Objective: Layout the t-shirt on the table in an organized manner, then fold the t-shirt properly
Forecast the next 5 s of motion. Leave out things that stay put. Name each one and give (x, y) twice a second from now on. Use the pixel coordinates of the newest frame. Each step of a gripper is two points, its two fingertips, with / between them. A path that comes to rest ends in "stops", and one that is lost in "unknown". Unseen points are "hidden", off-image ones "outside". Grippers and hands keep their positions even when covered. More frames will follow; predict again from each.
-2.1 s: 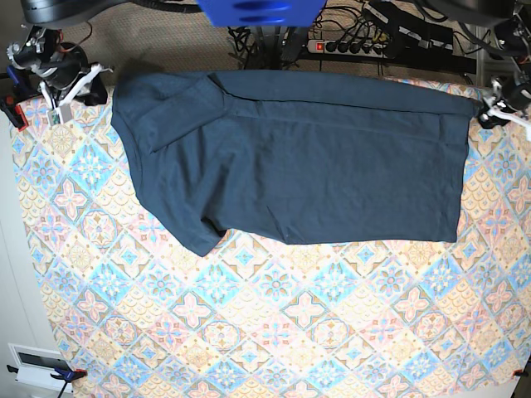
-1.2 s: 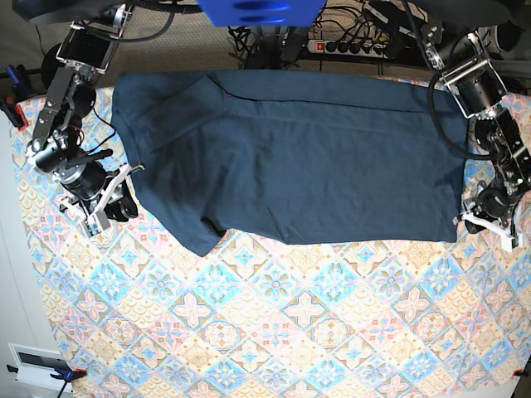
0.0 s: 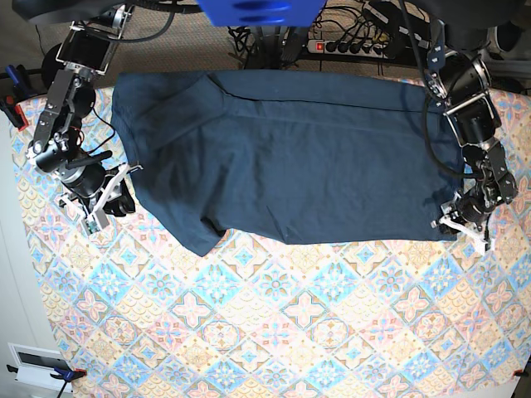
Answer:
dark blue t-shirt: (286, 156) (286, 156) (286, 156) (286, 156) (287, 155) (288, 155) (289, 150) (290, 134) (289, 133) (288, 139) (282, 135)
robot's left gripper: (444, 227)/(433, 231) (441, 232)/(440, 233) (441, 228)/(440, 228) (441, 228)/(440, 228) (441, 228)/(440, 228) (441, 227)/(440, 227) (451, 212)/(450, 212) (470, 198)/(469, 199) (478, 181)/(477, 181) (474, 203)/(474, 203) (469, 181)/(469, 181)
robot's right gripper: (131, 205)/(124, 207) (152, 194)/(146, 196) (170, 223)/(159, 228) (169, 208)/(156, 215) (172, 210)/(165, 215) (147, 209)/(146, 210) (144, 193)/(143, 193) (125, 182)/(125, 182) (116, 179)/(115, 180) (111, 204)/(110, 204) (124, 181)/(123, 181)

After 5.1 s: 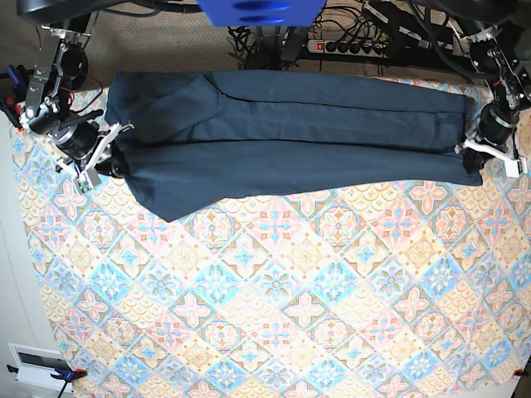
dark blue t-shirt: (280, 134) (277, 128) (275, 121) (275, 121) (275, 121) (275, 121) (275, 120) (276, 119) (277, 118) (282, 115) (285, 112)
robot's left gripper: (469, 175)/(468, 175) (476, 170)/(475, 170) (469, 138)/(468, 138) (470, 145)/(459, 147) (473, 160)/(465, 163) (473, 160)/(459, 165) stops
robot's right gripper: (125, 171)/(125, 171) (127, 150)/(126, 151) (128, 145)/(127, 146) (137, 146)/(128, 152) (158, 183)/(149, 189) (170, 175)/(157, 184) (169, 177)/(156, 185) (190, 178)/(181, 184) (186, 175)/(185, 175) (159, 133)/(159, 134) (142, 109)/(141, 109)

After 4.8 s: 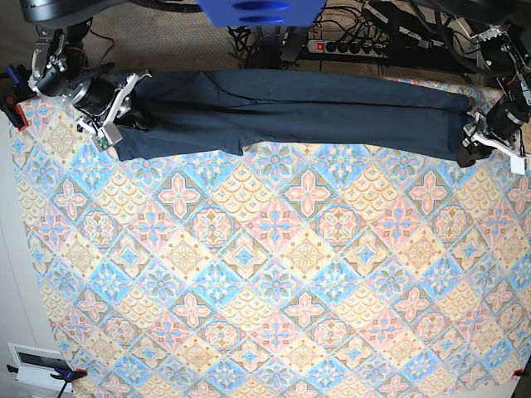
dark blue t-shirt: (285, 113) (285, 112) (285, 113) (284, 114) (284, 114) (325, 124) (299, 118) (293, 117) (290, 116) (289, 117) (276, 117)
robot's left gripper: (474, 162)/(460, 167) (476, 160)/(462, 165) (482, 142)/(465, 143) (461, 136)/(443, 134) (449, 149)/(446, 148) (502, 180)/(499, 181) (433, 161)/(429, 161) (371, 153)/(367, 151) (406, 171)/(392, 166) (417, 153)/(403, 151) (364, 147)/(350, 144)
robot's right gripper: (152, 120)/(151, 121) (138, 106)/(134, 109) (136, 124)/(127, 129) (147, 137)/(137, 143) (146, 136)/(137, 142) (146, 135)/(137, 141) (144, 143)/(134, 149) (136, 146)/(127, 152) (136, 146)/(127, 152) (136, 140)/(127, 146) (132, 124)/(123, 129)

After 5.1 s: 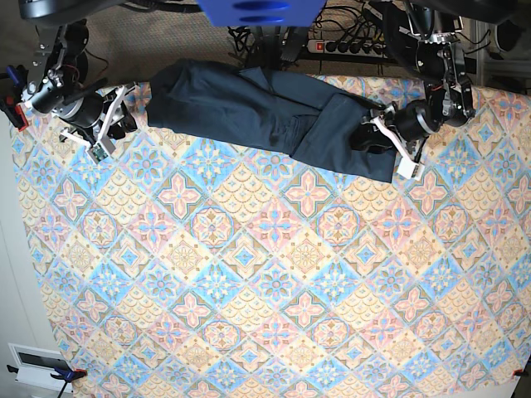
dark blue t-shirt: (274, 117) (278, 117) (279, 117) (276, 117) (270, 118) (270, 118) (270, 118) (270, 118) (270, 118) (267, 121) (259, 127)
robot's left gripper: (366, 148)/(353, 146) (391, 151)/(378, 149) (396, 154)/(382, 152) (396, 154)/(382, 152) (396, 154)/(382, 151) (396, 155)/(382, 153) (396, 155)/(382, 153) (396, 155)/(382, 153) (397, 159)/(383, 157) stops
robot's right gripper: (132, 123)/(123, 129) (181, 131)/(177, 135) (177, 109)/(173, 113) (174, 140)/(170, 144) (151, 163)/(147, 166) (129, 138)/(110, 146) (136, 113)/(118, 121) (164, 89)/(147, 96) (176, 90)/(160, 96) (192, 90)/(177, 95) (172, 105)/(171, 105)

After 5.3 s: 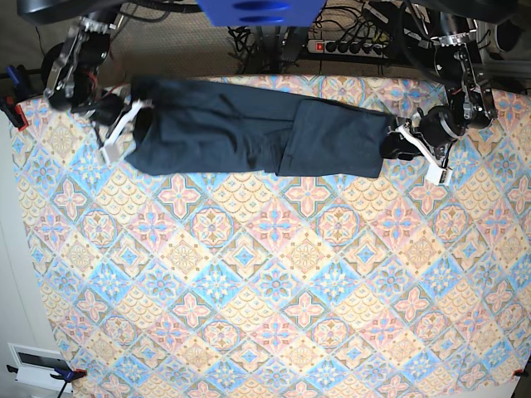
dark blue t-shirt: (253, 132) (237, 153) (253, 155) (247, 170) (249, 177) (255, 180) (259, 180) (261, 179) (268, 173) stops
robot's left gripper: (396, 160)/(382, 157) (391, 158)/(380, 156) (358, 150)/(353, 149) (318, 164)/(317, 164) (293, 173)/(292, 173) (292, 173)/(291, 173) (291, 174)/(290, 174) (300, 166)/(299, 165) (311, 165)/(310, 165) (329, 166)/(322, 165) (318, 187)/(309, 184)
robot's right gripper: (158, 129)/(157, 129) (142, 155)/(140, 155) (180, 167)/(179, 168) (189, 190)/(187, 191) (229, 186)/(228, 187) (259, 195)/(258, 197) (294, 173)/(293, 174) (297, 169)/(293, 175) (293, 151)/(288, 160) (262, 177)/(255, 185) (256, 178)/(250, 185)

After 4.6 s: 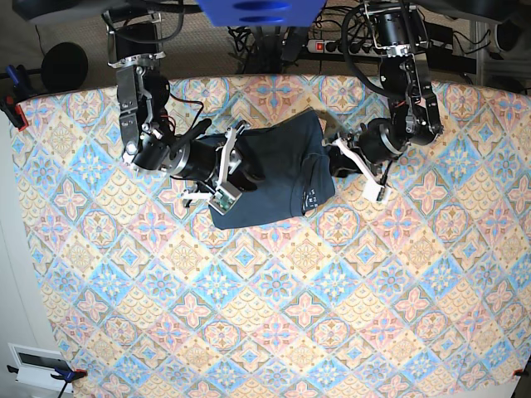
robot's left gripper: (330, 174)/(321, 172) (317, 189)/(307, 187) (340, 189)/(332, 191) (331, 202)/(325, 205) (344, 196)/(337, 198) (333, 189)/(325, 189) (337, 191)/(329, 190) (328, 195)/(319, 192) (312, 204)/(303, 201) (314, 233)/(314, 233) (361, 235)/(350, 232)
robot's right gripper: (259, 175)/(252, 182) (255, 179)/(248, 186) (241, 167)/(236, 172) stops

